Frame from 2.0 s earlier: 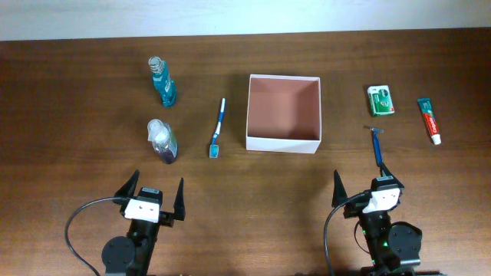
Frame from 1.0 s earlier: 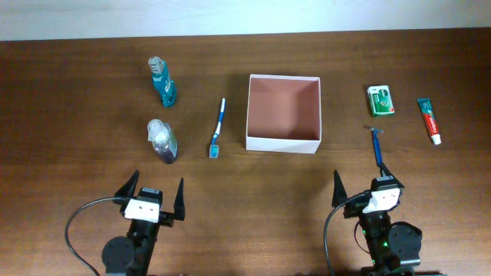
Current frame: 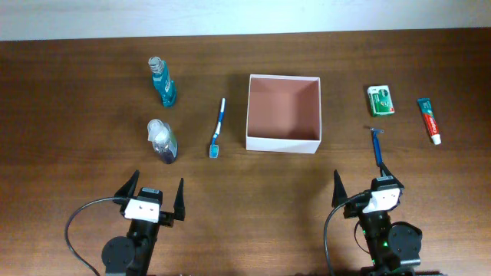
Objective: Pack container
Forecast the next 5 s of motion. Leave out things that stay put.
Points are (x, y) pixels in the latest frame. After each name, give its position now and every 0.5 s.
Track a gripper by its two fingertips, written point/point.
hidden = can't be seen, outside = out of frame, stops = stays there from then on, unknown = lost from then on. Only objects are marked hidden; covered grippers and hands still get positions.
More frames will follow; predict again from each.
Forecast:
robot's left gripper: (140, 172)/(181, 179) (134, 167)/(177, 174) (123, 158)/(171, 167) (100, 113)/(157, 127) (126, 76)/(170, 84) (126, 77)/(166, 78) (122, 42)/(164, 42) (131, 45)/(170, 48) (144, 56)/(181, 61) (135, 64)/(172, 65) (142, 68)/(178, 69)

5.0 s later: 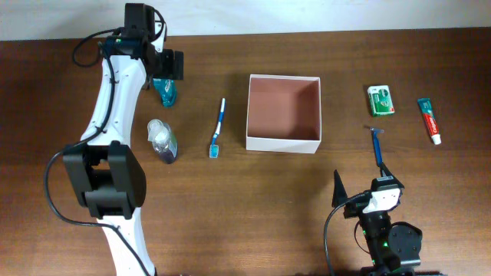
teal mouthwash bottle: (163, 83) (163, 83) (163, 83) (163, 83) (162, 83) (156, 53) (198, 54) (252, 63) (256, 74) (260, 85) (259, 86)
robot's left gripper: (142, 68)/(178, 69) (146, 75)/(180, 76) (145, 74)/(178, 76) (152, 74)/(170, 75) (156, 75)/(167, 75) (147, 48)/(160, 48) (188, 19)/(202, 22) (241, 48)/(255, 53) (247, 67)/(259, 71) (255, 71)/(267, 75) (249, 66)/(262, 69)

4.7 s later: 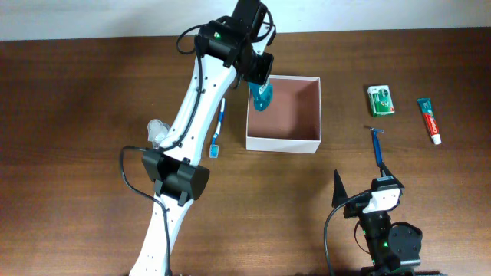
teal mouthwash bottle: (259, 87) (259, 86) (258, 84) (254, 87) (252, 89) stops
robot's left gripper: (253, 69)/(265, 73) (250, 67)/(262, 69) (252, 69)/(265, 71) (248, 75)/(261, 77) (246, 75)/(259, 76) (243, 77)/(256, 78) (242, 77)/(255, 77) (241, 77)/(256, 77) (237, 74)/(260, 75) (236, 50)/(262, 51) (175, 42)/(220, 39)

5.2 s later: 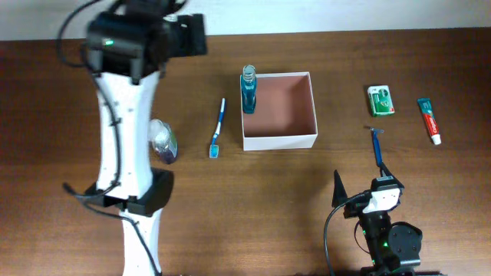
robot's left gripper: (148, 40)/(195, 36) (138, 57)/(181, 54) (113, 96)/(158, 91) (122, 115)/(165, 110) (131, 117)/(172, 111) (138, 129)/(176, 126) (142, 135)/(174, 133) (149, 134)/(167, 133) stops

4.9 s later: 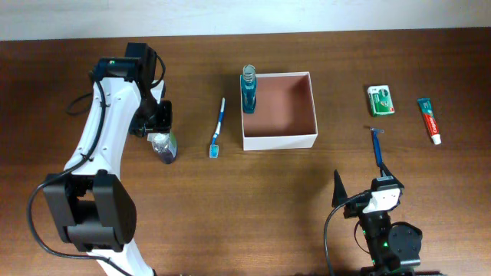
clear pump bottle with purple liquid: (163, 141) (163, 142) (163, 140) (163, 140) (163, 140) (165, 123) (181, 71) (236, 57) (267, 73) (272, 82) (277, 90)
robot's left gripper: (150, 134)/(166, 133) (152, 137)/(168, 136) (153, 134)/(166, 133) (153, 130)/(167, 129) (157, 131)/(162, 131) (153, 119)/(162, 118) (167, 63)/(177, 62) (235, 7)/(245, 8) (286, 27)/(294, 29) (293, 38)/(300, 40) (288, 52)/(294, 53)

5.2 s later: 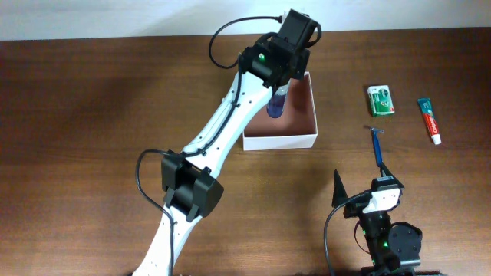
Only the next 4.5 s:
clear pump bottle with purple liquid: (278, 94) (276, 95) (274, 94) (272, 93) (271, 92) (268, 93) stops
robot's left gripper: (283, 54)/(290, 55) (279, 56)/(286, 57) (278, 56)/(287, 58) (277, 58)/(286, 60) (268, 60)/(282, 63) (263, 57)/(280, 60) (254, 13)/(290, 19) (172, 20)/(221, 23) (132, 41)/(180, 39) (122, 73)/(164, 66)

